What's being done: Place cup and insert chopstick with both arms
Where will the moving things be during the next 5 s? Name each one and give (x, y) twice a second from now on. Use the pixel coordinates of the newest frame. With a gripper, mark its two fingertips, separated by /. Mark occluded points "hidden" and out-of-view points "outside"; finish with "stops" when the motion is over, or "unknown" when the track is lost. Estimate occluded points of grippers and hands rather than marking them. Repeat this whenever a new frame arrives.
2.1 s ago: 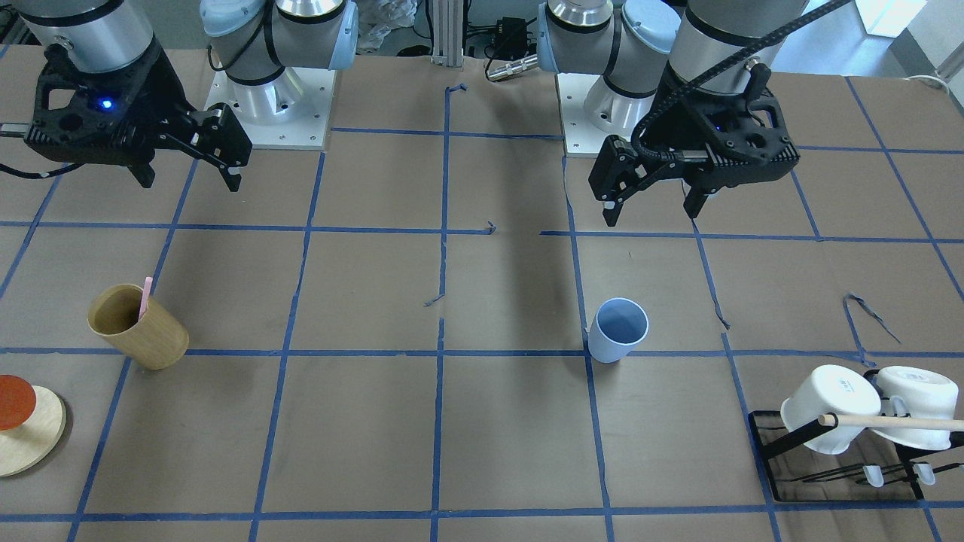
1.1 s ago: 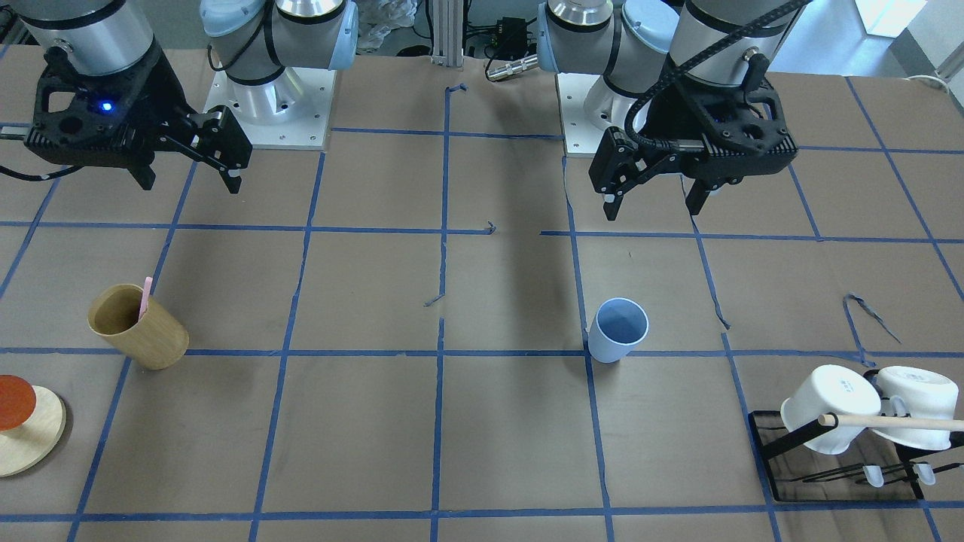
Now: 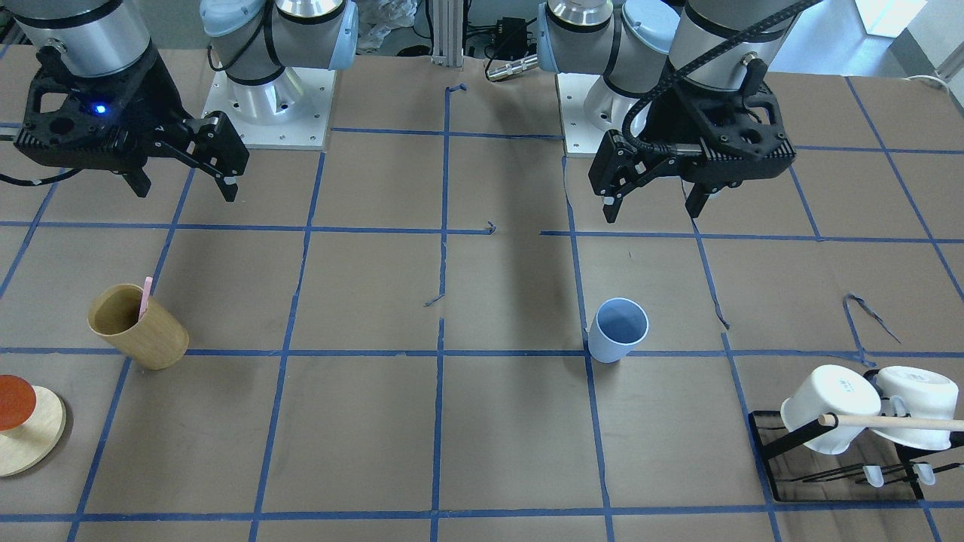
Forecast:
light blue cup: (618, 330) (618, 330) (618, 330) (618, 330) (618, 330) (618, 330) (599, 325) (533, 322) (447, 321) stops
robot's left gripper: (686, 214)/(611, 219) (687, 219)/(612, 222) (708, 270)/(644, 272) (681, 298)/(626, 301) (671, 312)/(626, 315) (650, 317)/(633, 319) (634, 315)/(631, 316) (525, 303)/(522, 304) (476, 306)/(473, 306) (468, 313)/(465, 314) (477, 306)/(442, 307)
robot's right gripper: (230, 197)/(149, 192) (231, 195)/(151, 190) (169, 215)/(101, 195) (113, 262)/(72, 223) (137, 300)/(109, 254) (155, 315)/(131, 268) (164, 313)/(146, 275) (170, 310)/(159, 284) (165, 295)/(164, 293) (165, 284)/(164, 281) (158, 267)/(157, 264)

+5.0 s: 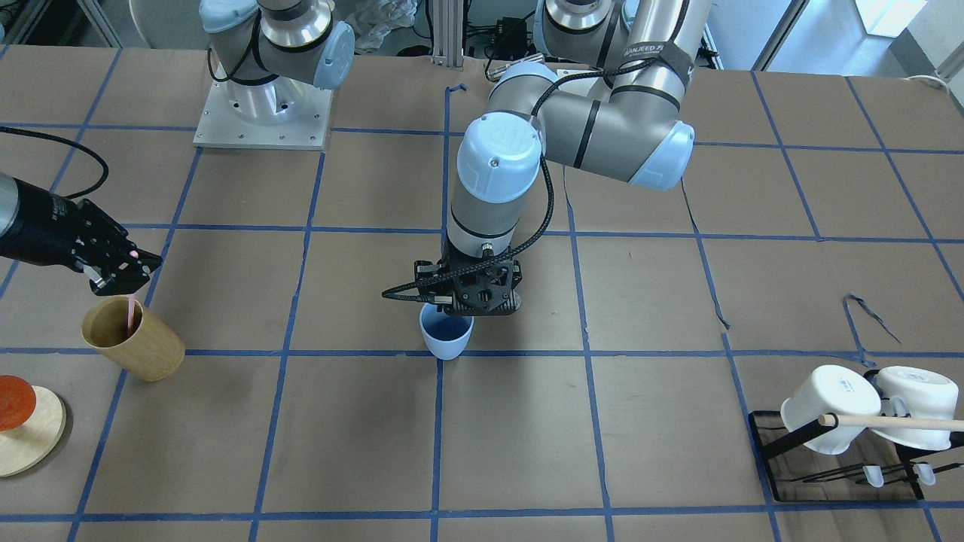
pink chopstick: (131, 318) (116, 289) (201, 280) (302, 275) (364, 277) (396, 286) (429, 294) (431, 303) (420, 311) (414, 316) (414, 316)
robot's left gripper: (477, 306)/(442, 307) (569, 289)/(502, 282) (647, 229)/(573, 221) (682, 224)/(607, 219) (690, 215)/(616, 213) stops
robot's right gripper: (158, 267)/(157, 264) (140, 238)/(139, 235) (186, 222)/(184, 220) (320, 219)/(319, 216) (409, 223)/(408, 220) (448, 243)/(446, 240) (451, 250)/(450, 247) (455, 249)/(454, 246) (466, 258)/(451, 226) (427, 268)/(402, 216) (338, 250)/(297, 204)

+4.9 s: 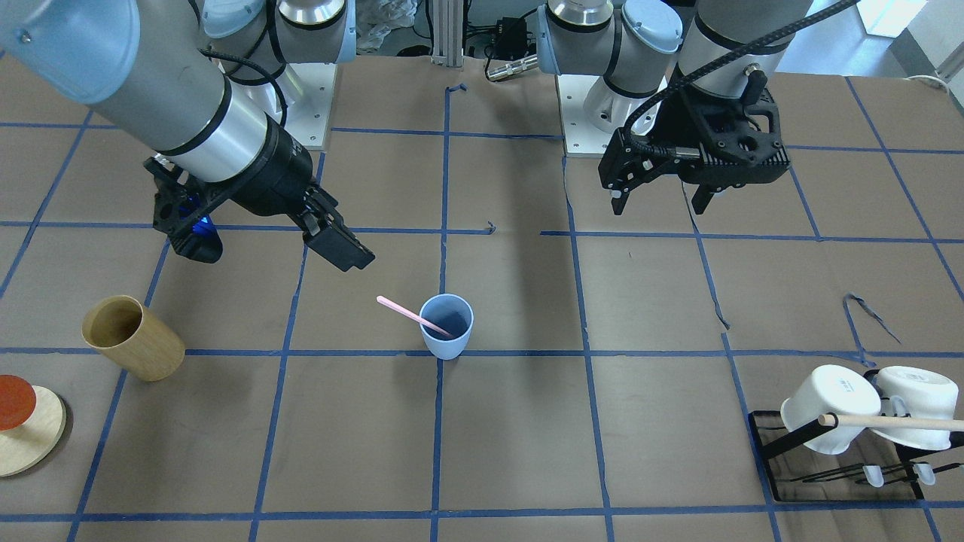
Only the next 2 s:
robot's right gripper: (367, 261)/(334, 211) (260, 212)/(199, 178) (210, 170)/(129, 152) (209, 191)/(126, 176) (227, 194)/(146, 185)

